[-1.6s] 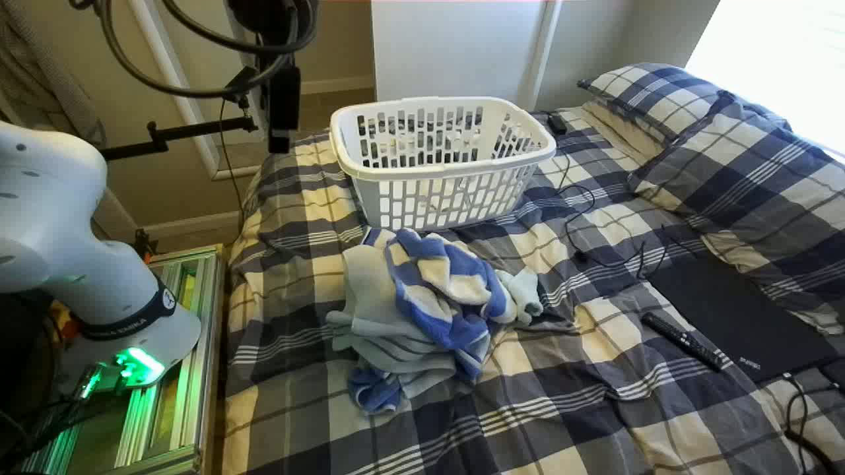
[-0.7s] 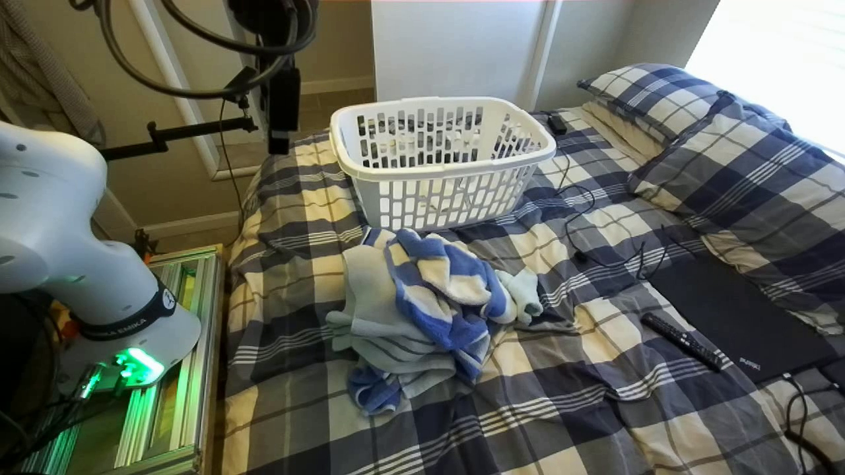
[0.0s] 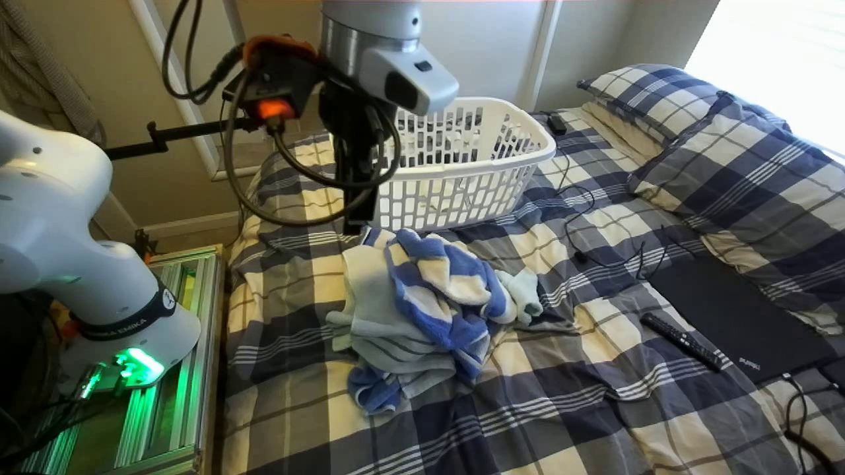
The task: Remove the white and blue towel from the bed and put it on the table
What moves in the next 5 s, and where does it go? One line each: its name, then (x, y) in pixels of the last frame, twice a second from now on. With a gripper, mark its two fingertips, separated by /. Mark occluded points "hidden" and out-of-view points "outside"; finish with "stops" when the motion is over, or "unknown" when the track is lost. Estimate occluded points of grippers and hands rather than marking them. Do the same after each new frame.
blue and white striped towel: (436, 303) (436, 303) (436, 303) (436, 303) (436, 303) (436, 303) (436, 303) (436, 303) (436, 302) (439, 282) (441, 233)
gripper: (350, 233)/(343, 191) (412, 249)/(393, 208) (413, 248)/(394, 207) (413, 248)/(394, 207) (373, 249)/(358, 213) (388, 253)/(379, 223) (403, 255)/(399, 224) (424, 258)/(421, 240) (424, 253)/(423, 250) (436, 208)/(435, 207) (452, 103)/(451, 102)

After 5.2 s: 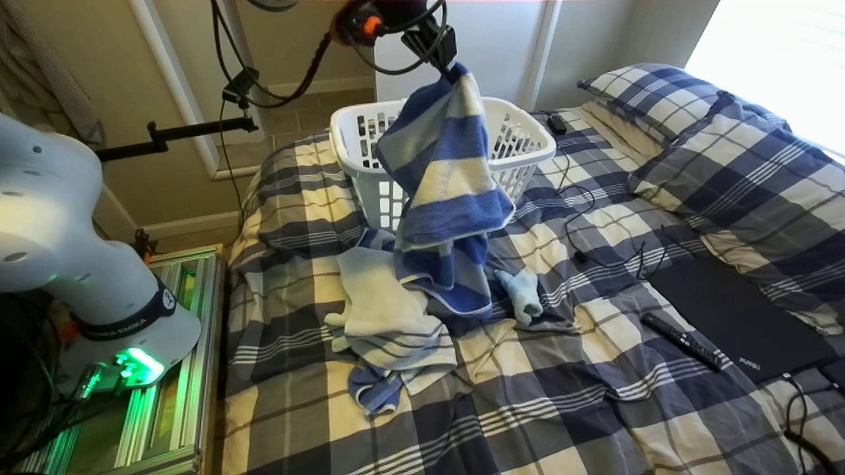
blue and white striped towel: (440, 211) (442, 210) (436, 161) (438, 172) (440, 184) (441, 204) (437, 233) stops
white towel with thin grey stripes: (388, 318) (388, 316) (383, 290) (389, 292) (394, 294) stops
gripper: (456, 80)/(454, 79) (457, 78)/(455, 77) outside outside outside (458, 36)/(455, 36) (465, 41)/(447, 44) (468, 1)/(434, 13) (476, 28)/(437, 39) (521, 62)/(467, 72) (517, 111)/(455, 110)

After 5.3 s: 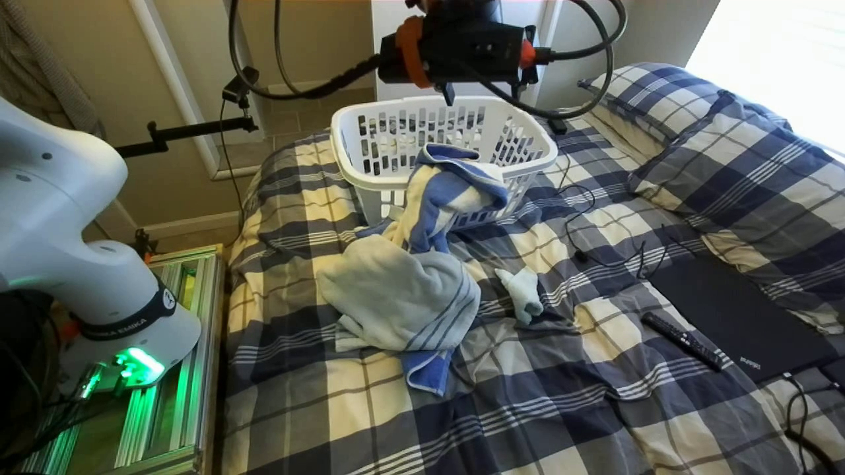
blue and white striped towel: (437, 235) (437, 235) (437, 235) (437, 235) (437, 235) (437, 235) (437, 235) (437, 235) (437, 233) (438, 225) (442, 201)
gripper: (514, 105)/(454, 104) (513, 105)/(453, 104) (427, 200)/(378, 178) (399, 263)/(354, 242) (418, 236)/(376, 228) (424, 234)/(383, 233) (438, 239)/(398, 239) (444, 245)/(407, 243) (428, 239)/(408, 237) (424, 215)/(416, 213) (438, 143)/(430, 143)

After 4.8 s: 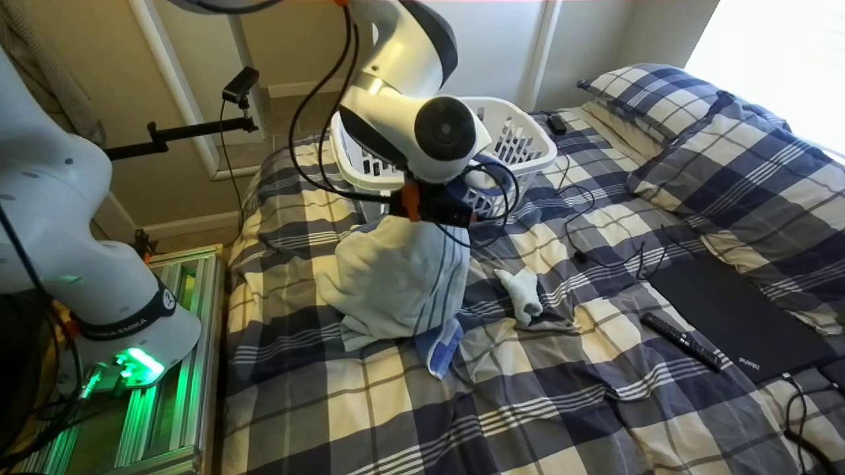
blue and white striped towel: (438, 218) (446, 175) (449, 127) (446, 138) (443, 150) (444, 174) (445, 184) (444, 188) (443, 193) stops
gripper: (431, 179)/(424, 178) (448, 72)/(440, 74) outside outside (431, 7)/(424, 11) (429, 66)/(424, 70) (429, 107)/(426, 112) (435, 103)/(425, 118) (463, 64)/(435, 90) (470, 78)/(427, 97) (452, 99)/(405, 112)

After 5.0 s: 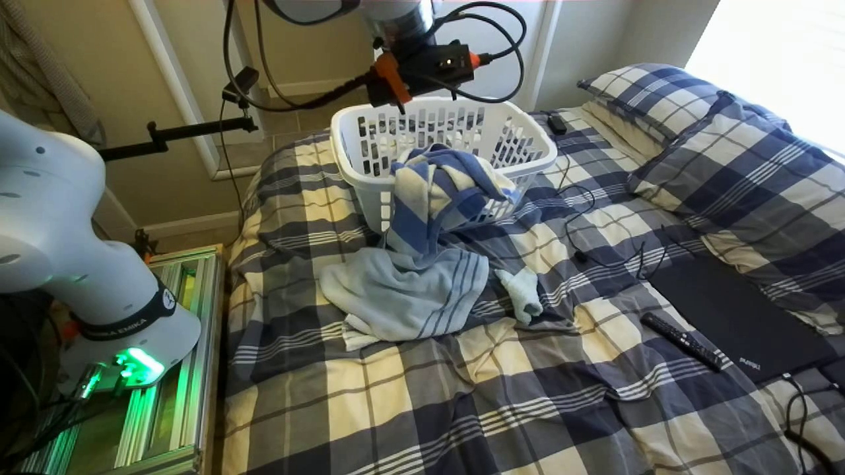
blue and white striped towel: (442, 197) (442, 197) (442, 197) (442, 197) (442, 197) (442, 197) (442, 197) (442, 197) (445, 193) (454, 180) (450, 155)
gripper: (452, 99)/(405, 112) (452, 102)/(405, 114) (442, 168)/(395, 167) (414, 211)/(372, 202) (414, 230)/(378, 215) (425, 236)/(392, 220) (425, 238)/(399, 224) (414, 230)/(403, 225) (406, 219)/(402, 217) (425, 164)/(419, 163) (427, 81)/(421, 81)

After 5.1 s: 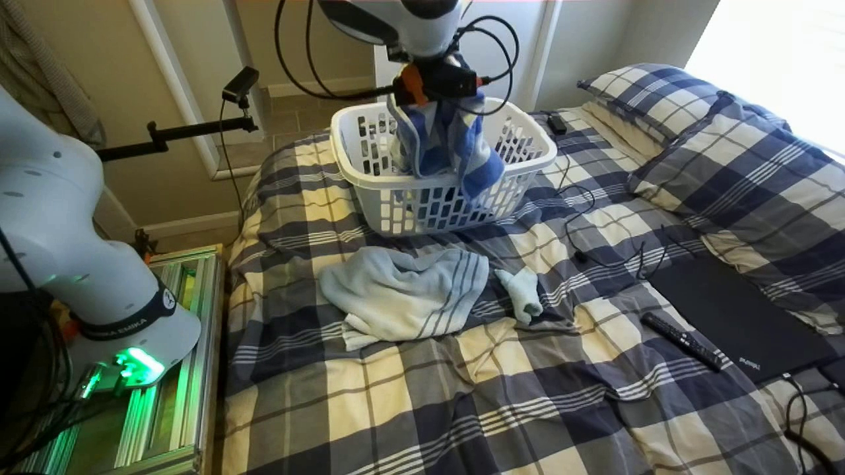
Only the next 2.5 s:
blue and white striped towel: (446, 148) (433, 134) (434, 148) (437, 163) stops
gripper: (424, 61)/(418, 62) (414, 29)/(409, 31) (429, 78)/(416, 80) (436, 83)/(406, 90) (457, 69)/(416, 80) (476, 81)/(422, 87)

